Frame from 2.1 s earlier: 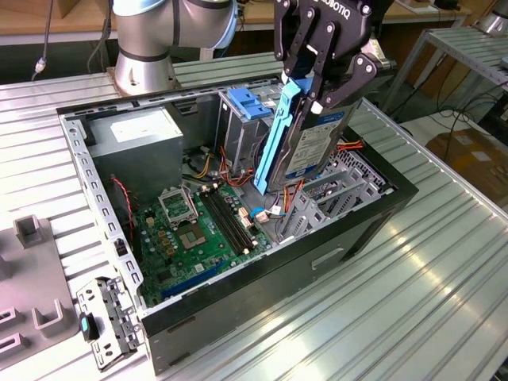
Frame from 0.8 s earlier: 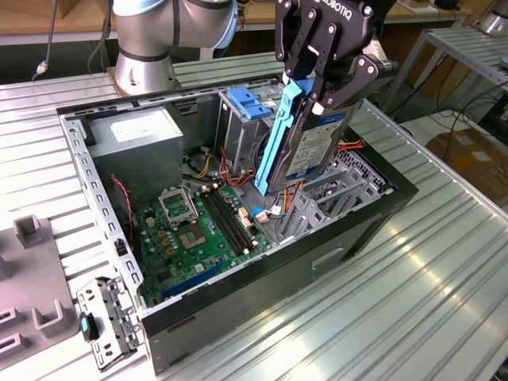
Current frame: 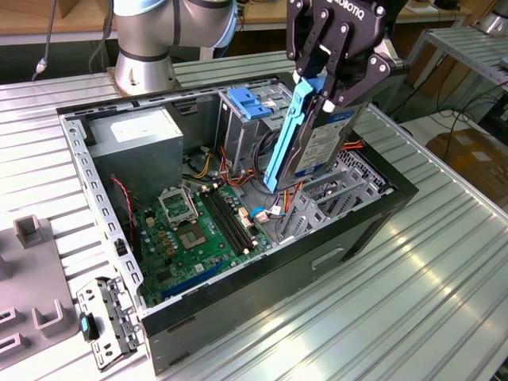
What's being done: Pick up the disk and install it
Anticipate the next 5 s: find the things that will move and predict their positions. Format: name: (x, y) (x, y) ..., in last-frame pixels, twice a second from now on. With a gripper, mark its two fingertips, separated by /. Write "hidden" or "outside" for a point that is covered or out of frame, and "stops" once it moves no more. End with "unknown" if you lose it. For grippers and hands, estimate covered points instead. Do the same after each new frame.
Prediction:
hard disk in blue caddy: (317, 129) (321, 129) (325, 128) (328, 128) (329, 128) (329, 128) (334, 129) (340, 130) (344, 131) (346, 134) (349, 137)
gripper: (302, 108)/(317, 123) (309, 107)/(324, 122) (314, 106)/(329, 121) (317, 106)/(332, 121) (317, 106)/(332, 121) (318, 106)/(333, 121) (324, 108)/(339, 122) (331, 108)/(346, 122) (337, 109)/(351, 123) (341, 117)/(356, 130) (343, 117)/(358, 130)

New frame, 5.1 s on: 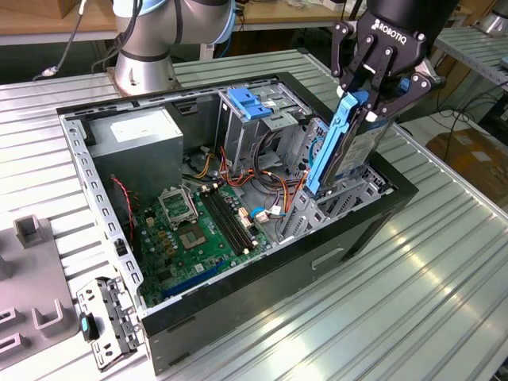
hard disk in blue caddy: (349, 137) (347, 141) (346, 141) (345, 142) (344, 144) (344, 145) (343, 146) (340, 153) (328, 184) (321, 203) (321, 203)
gripper: (343, 117)/(358, 131) (341, 121)/(356, 134) (340, 122)/(355, 135) (339, 123)/(353, 136) (337, 126)/(352, 139) (335, 130)/(350, 143) (335, 130)/(350, 143) (335, 130)/(349, 143) (333, 130)/(350, 146) (330, 136)/(347, 152) (333, 152)/(334, 153)

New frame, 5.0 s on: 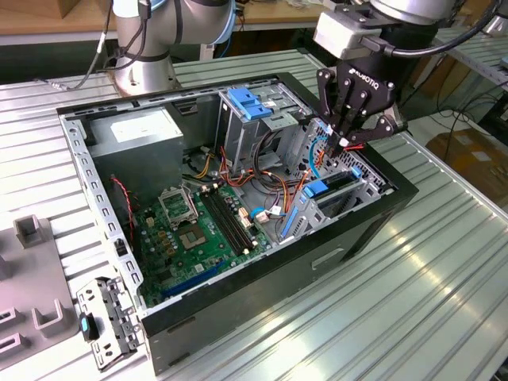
gripper: (333, 152)/(334, 153) (331, 158)/(331, 158) (330, 162)/(330, 163) (328, 166)/(328, 166) (328, 166)/(328, 166) (328, 166)/(328, 166) (330, 166)/(330, 166) (340, 162)/(340, 162) (344, 160)/(344, 160) (346, 157)/(347, 157) (349, 156)/(350, 156)

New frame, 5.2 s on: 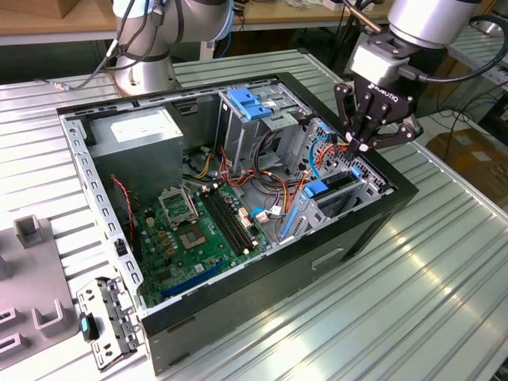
gripper: (351, 155)/(351, 156) (358, 152)/(359, 152) (366, 148)/(366, 148) (369, 147)/(369, 147) (370, 145)/(370, 145) (371, 144)/(372, 144) (372, 143)/(373, 143) (369, 139)/(369, 139) (366, 139)/(367, 139) (364, 139)/(368, 141) (362, 138)/(371, 142)

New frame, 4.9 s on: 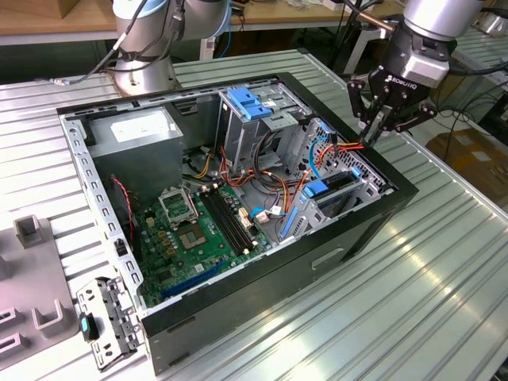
gripper: (362, 138)/(371, 142) (358, 138)/(374, 143) (356, 140)/(372, 144) (364, 141)/(368, 142) (364, 140)/(368, 141) (363, 141)/(367, 142) (358, 142)/(362, 143) (357, 143)/(361, 144) (357, 143)/(361, 144) (355, 144)/(359, 145) (352, 145)/(356, 147)

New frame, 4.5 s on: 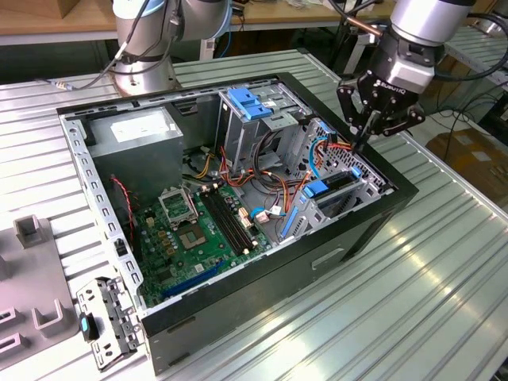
gripper: (355, 144)/(359, 145) (352, 145)/(356, 147) (352, 145)/(355, 147) (351, 146)/(355, 148) (351, 146)/(354, 149) (351, 147)/(354, 149) (346, 149)/(349, 151) (345, 150)/(348, 153) stops

